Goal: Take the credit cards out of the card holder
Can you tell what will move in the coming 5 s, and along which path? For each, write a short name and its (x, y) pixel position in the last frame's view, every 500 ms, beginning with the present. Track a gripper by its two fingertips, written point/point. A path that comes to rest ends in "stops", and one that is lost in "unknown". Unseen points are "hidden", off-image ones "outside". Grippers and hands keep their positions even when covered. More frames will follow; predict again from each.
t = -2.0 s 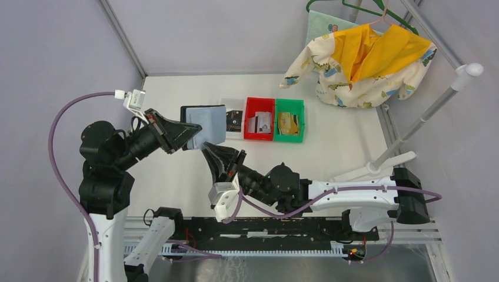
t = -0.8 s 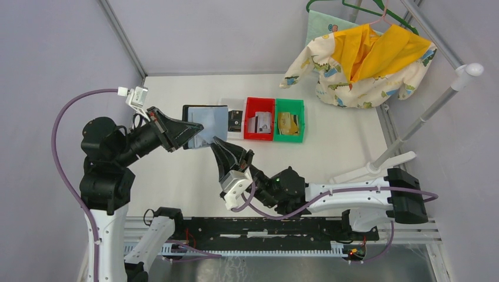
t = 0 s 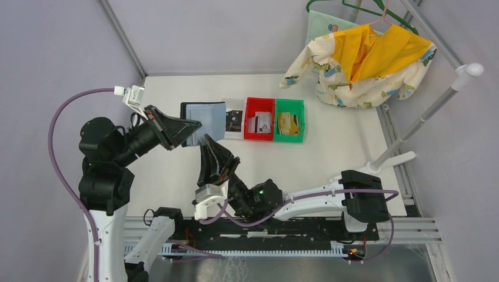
black card holder with blue sleeves: (203, 123) (205, 122) (205, 122) (208, 128) (215, 142) (219, 148) (218, 147) (217, 146) (217, 146) (218, 147) (219, 151)
robot's left gripper: (200, 121)/(201, 122) (200, 121)/(201, 122) (201, 121)/(202, 122) (202, 126)/(203, 127) (208, 141)/(208, 142) (207, 147)/(207, 149) (207, 150)/(206, 151) (208, 139)/(208, 141) (208, 141)/(209, 142) (210, 147)/(210, 148) (210, 149)/(210, 150)
robot's right gripper: (200, 137)/(204, 135) (206, 131)/(206, 131) (215, 123)/(215, 123) (244, 130)/(254, 125) (259, 129)/(266, 114) (220, 175)/(221, 159) (220, 165)/(220, 156) (221, 152)/(223, 148) (233, 128)/(249, 101) (214, 138)/(217, 113) (214, 144)/(212, 140)

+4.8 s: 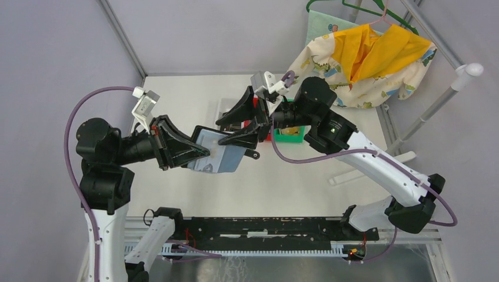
black card holder with blue sleeves: (219, 150) (219, 151) (220, 152) (220, 151) (222, 149) (225, 149) (226, 148) (225, 146) (222, 143) (224, 142) (227, 142)
robot's left gripper: (210, 149)/(210, 150) (210, 147)/(210, 148) (210, 149)/(210, 150) (210, 148)/(210, 149) (210, 143)/(211, 144) (211, 146)/(212, 149) (212, 148)/(212, 148) (212, 147)/(212, 147) (211, 142)/(211, 142) (208, 135)/(208, 135) (210, 140)/(211, 143)
robot's right gripper: (219, 140)/(216, 123) (217, 139)/(217, 139) (234, 142)/(225, 126) (225, 148)/(214, 129) (212, 139)/(212, 139) (220, 142)/(220, 142) (222, 142)/(222, 142) (222, 139)/(220, 136) (224, 143)/(218, 135) (221, 142)/(221, 141) (223, 141)/(223, 141)

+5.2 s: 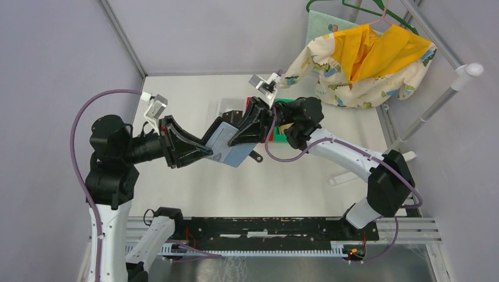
robot's right gripper: (227, 141)/(227, 141) (231, 144)/(231, 144) (230, 144)/(230, 144) (230, 144)/(230, 144) (229, 143)/(229, 143) (230, 146)/(230, 146) (231, 148)/(230, 146) (228, 158)/(225, 152) (224, 151)/(224, 150) (223, 152)/(223, 152) (223, 156)/(223, 156)

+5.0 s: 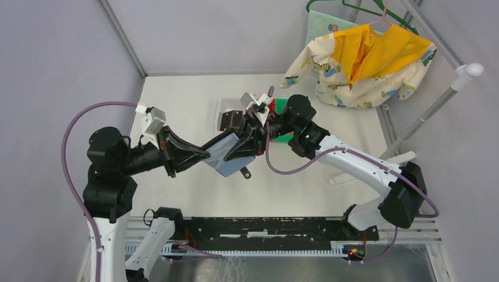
black card holder with blue sleeves: (228, 152) (227, 151) (226, 149) (225, 148) (223, 146) (222, 145) (221, 144) (219, 142) (218, 141) stops
robot's left gripper: (210, 151)/(210, 151) (210, 147)/(210, 147) (207, 143)/(207, 143) (204, 147)/(204, 147) (207, 144)/(207, 144) (200, 138)/(200, 138) (194, 134)/(197, 137) (192, 131)/(199, 136) (201, 139)/(204, 142) (203, 141)/(206, 145) (203, 139)/(208, 145)
robot's right gripper: (223, 156)/(223, 156) (234, 163)/(228, 151) (235, 156)/(235, 155) (227, 149)/(227, 149) (223, 140)/(223, 140) stops

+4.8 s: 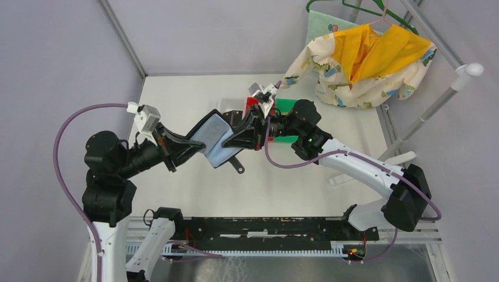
robot's left gripper: (205, 142)/(205, 142) (199, 134)/(208, 144) (198, 135)/(208, 146) (193, 138)/(208, 161) (184, 135)/(203, 155) (187, 137)/(203, 157) (188, 137)/(202, 153) (190, 140)/(196, 147) (200, 148)/(200, 148) (206, 155)/(206, 155) (208, 160)/(208, 160)
robot's right gripper: (222, 142)/(222, 142) (222, 144)/(222, 144) (220, 143)/(220, 143) (210, 138)/(210, 138) (202, 142)/(202, 142) (202, 141)/(202, 141) (202, 145)/(202, 145) (204, 151)/(204, 151) (213, 152)/(213, 152) (229, 146)/(231, 131) (232, 145)/(228, 118)

